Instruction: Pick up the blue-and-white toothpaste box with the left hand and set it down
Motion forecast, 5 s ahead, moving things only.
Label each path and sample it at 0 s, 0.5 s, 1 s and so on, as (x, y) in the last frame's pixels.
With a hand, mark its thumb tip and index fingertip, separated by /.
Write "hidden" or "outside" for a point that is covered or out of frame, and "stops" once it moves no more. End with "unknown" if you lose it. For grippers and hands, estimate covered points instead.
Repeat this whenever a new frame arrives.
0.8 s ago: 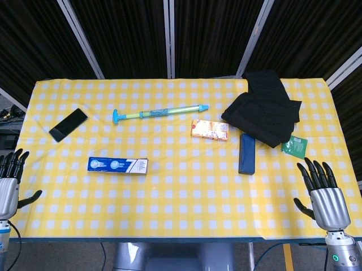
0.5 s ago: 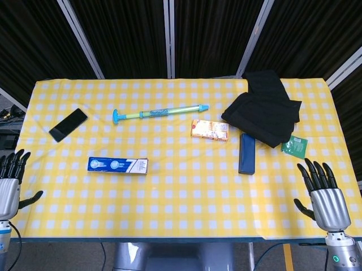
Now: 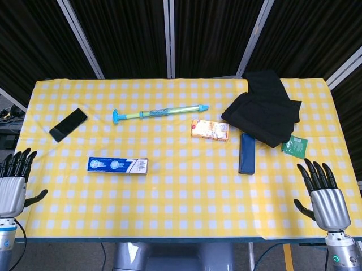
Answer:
blue-and-white toothpaste box: (118, 165) (118, 165) (118, 165) (118, 165) (117, 166) (116, 164) (108, 153) (97, 139) (89, 127) (78, 121) (109, 152)
toothpaste tube: hidden hidden hidden hidden hidden hidden hidden hidden (137, 148) (129, 153) (127, 154)
left robot hand: (47, 190)/(36, 151) (64, 180)/(64, 147) (82, 176)/(89, 147) (99, 178)/(107, 150) (107, 178)/(114, 154) (108, 174)/(115, 155) (101, 163)/(109, 145) (92, 149)/(102, 132) (84, 137)/(97, 122) (72, 132)/(83, 114) (98, 163)/(109, 143)
right robot hand: (295, 200)/(298, 164) (295, 200)/(299, 164) (296, 200)/(300, 163) (296, 199)/(302, 163) (298, 198)/(304, 162) stops

